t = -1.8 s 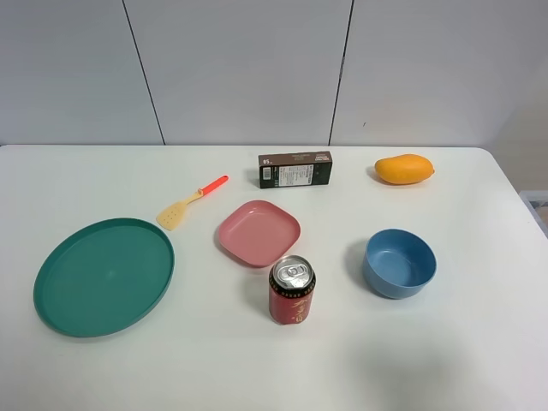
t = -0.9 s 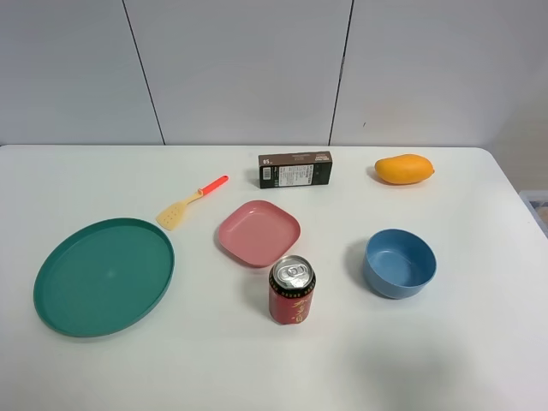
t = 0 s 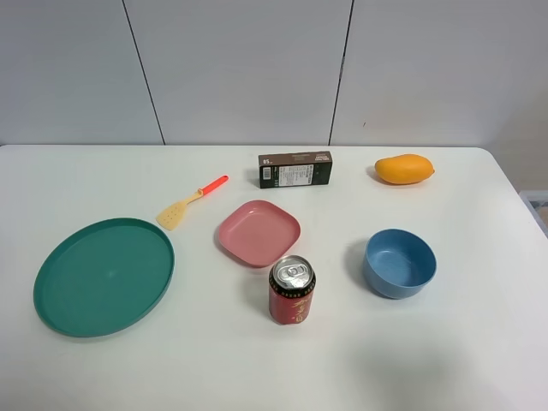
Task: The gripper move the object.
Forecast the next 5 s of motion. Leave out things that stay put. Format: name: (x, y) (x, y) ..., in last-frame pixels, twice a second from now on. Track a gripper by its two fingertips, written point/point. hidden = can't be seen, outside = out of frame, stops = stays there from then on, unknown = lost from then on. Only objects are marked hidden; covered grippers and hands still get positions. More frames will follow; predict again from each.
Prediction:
yellow spatula with orange handle: (190, 201) (190, 201) (190, 201) (190, 201) (190, 201) (190, 201) (190, 201) (188, 185) (180, 173) (169, 181) (131, 213)
black robot gripper: outside (106, 114)/(88, 77) (159, 150)/(150, 121) (191, 177)/(187, 153) (202, 193)/(201, 172) (206, 207)/(205, 186) (206, 213)/(204, 193) (201, 196)/(198, 182) (194, 183)/(190, 174) (184, 192)/(180, 183) (149, 228)/(145, 219)

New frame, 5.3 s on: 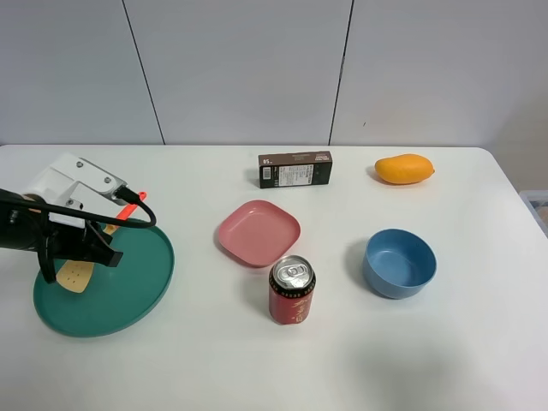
yellow spatula with orange handle: (98, 242) (99, 264) (104, 270) (109, 276) stops
black robot gripper: (118, 260)/(114, 251) (123, 277)/(119, 268) (128, 282)/(123, 272) (127, 281)/(130, 257) (119, 220)/(116, 196) (104, 159)/(96, 133) outside outside outside outside outside

